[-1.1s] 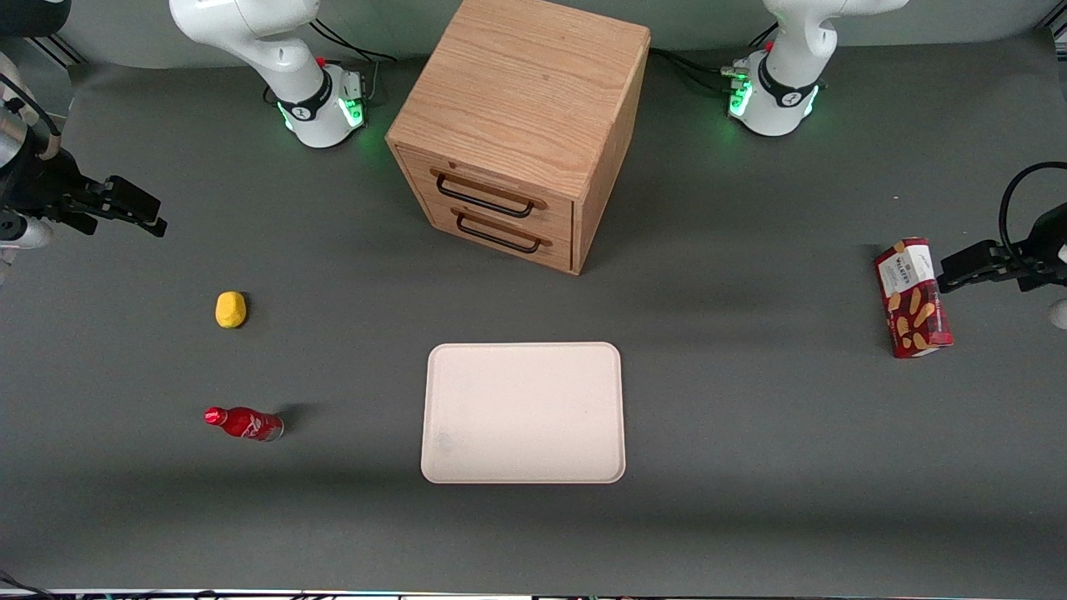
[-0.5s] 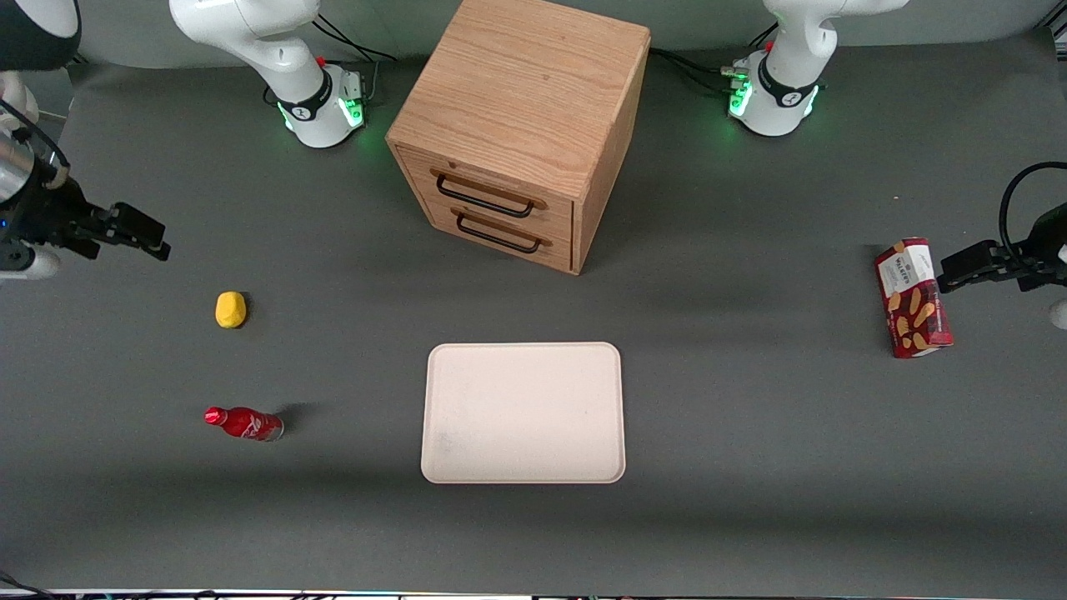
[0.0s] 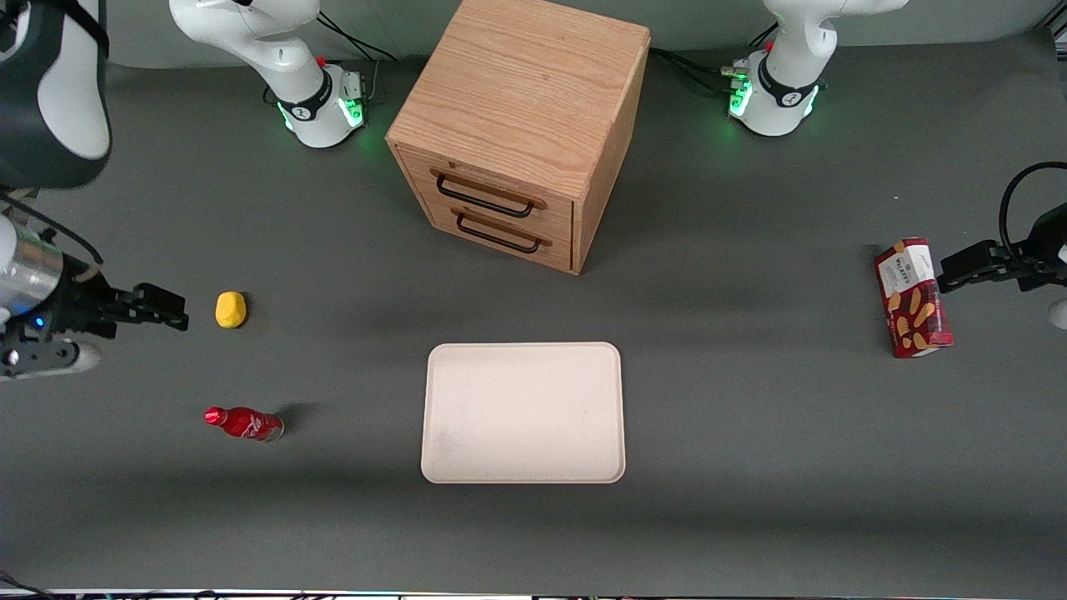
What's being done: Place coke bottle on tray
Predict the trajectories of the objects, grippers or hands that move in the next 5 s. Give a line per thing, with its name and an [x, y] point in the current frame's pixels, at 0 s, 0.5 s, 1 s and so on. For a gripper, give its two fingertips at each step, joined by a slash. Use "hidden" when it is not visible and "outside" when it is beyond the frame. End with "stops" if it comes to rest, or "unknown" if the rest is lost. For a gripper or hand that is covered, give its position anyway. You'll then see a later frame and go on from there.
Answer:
red coke bottle: [247, 423] [247, 423] [247, 423] [247, 423] [247, 423] [247, 423] [247, 423] [237, 417] [223, 407] [228, 363] [333, 372]
gripper: [118, 330]/[184, 323] [131, 404]/[191, 388] [168, 437]/[220, 423] [187, 433]/[236, 422] [194, 422]/[243, 410] [200, 421]/[243, 411] [213, 420]/[237, 414] [218, 422]/[235, 418] [186, 402]/[205, 395] [186, 356]/[208, 349] [300, 359]/[323, 352]

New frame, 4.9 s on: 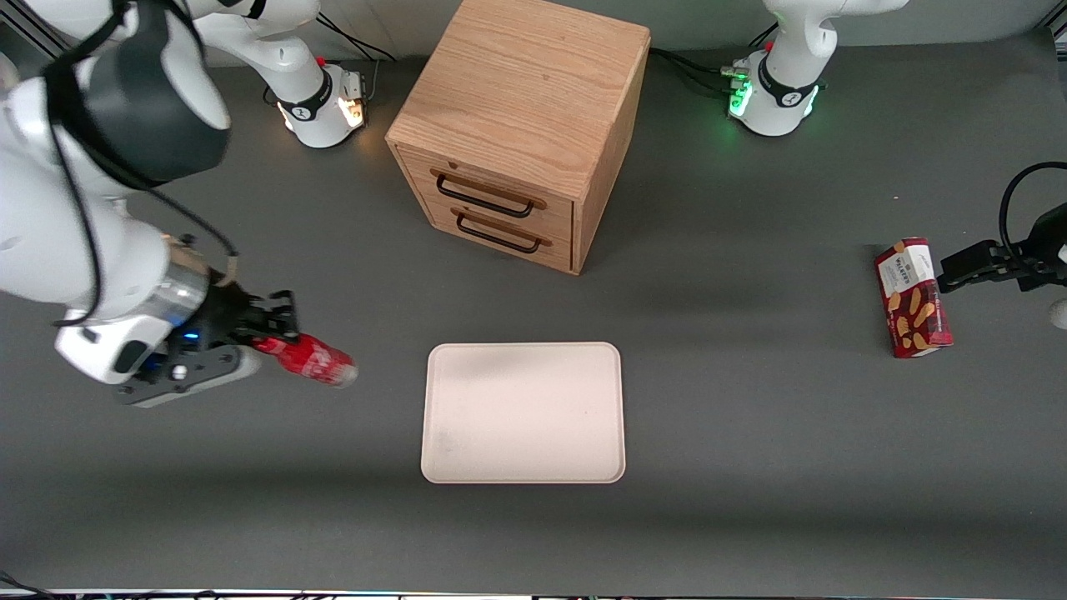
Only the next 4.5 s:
red coke bottle: [308, 357] [422, 430] [445, 446] [443, 441] stops
gripper: [275, 348]/[298, 340] [392, 420]/[412, 412] [417, 438]/[435, 430] [417, 435]/[435, 428] [416, 431]/[434, 424] [410, 436]/[437, 425] [393, 446]/[442, 426] [348, 435]/[404, 419] [209, 332]/[267, 327] [123, 237]/[180, 238]

